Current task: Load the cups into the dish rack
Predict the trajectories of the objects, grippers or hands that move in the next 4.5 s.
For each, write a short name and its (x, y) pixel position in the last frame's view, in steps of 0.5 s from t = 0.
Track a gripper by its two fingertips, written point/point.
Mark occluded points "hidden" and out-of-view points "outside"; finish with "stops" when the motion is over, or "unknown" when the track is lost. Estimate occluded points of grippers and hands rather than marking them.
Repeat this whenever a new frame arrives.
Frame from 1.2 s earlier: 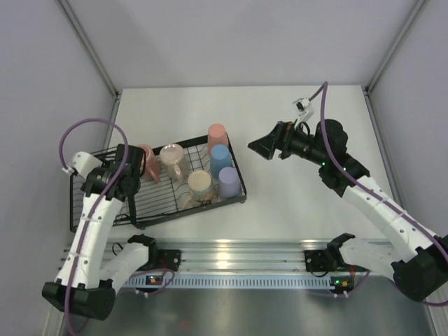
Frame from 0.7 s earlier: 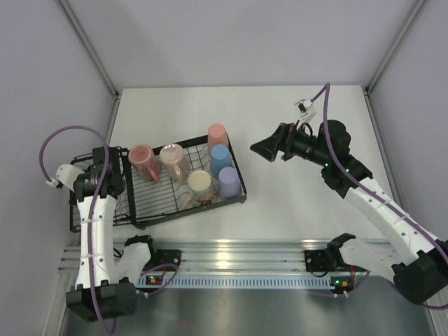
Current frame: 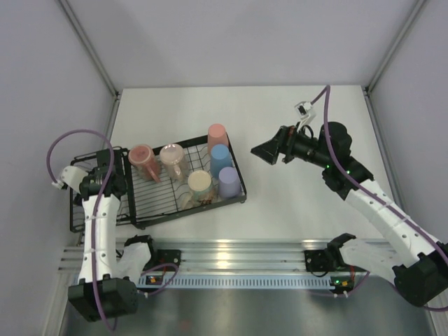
robot's left gripper: (97, 209)/(102, 195) (100, 213)/(105, 199) (100, 211)/(104, 198) (100, 211)/(104, 198) (100, 213)/(104, 196) (102, 213)/(105, 198) (105, 215)/(110, 195) (96, 205)/(101, 182) (112, 167)/(122, 148) (200, 136)/(217, 131)
robot's right gripper: (252, 149)/(266, 144) (254, 150)/(267, 143) (254, 150)/(267, 144) (254, 151)/(268, 145) (254, 152)/(268, 146) (254, 152)/(268, 146) (254, 153)/(268, 147) (253, 153)/(268, 148) (251, 152)/(267, 148) (259, 138)/(280, 135)

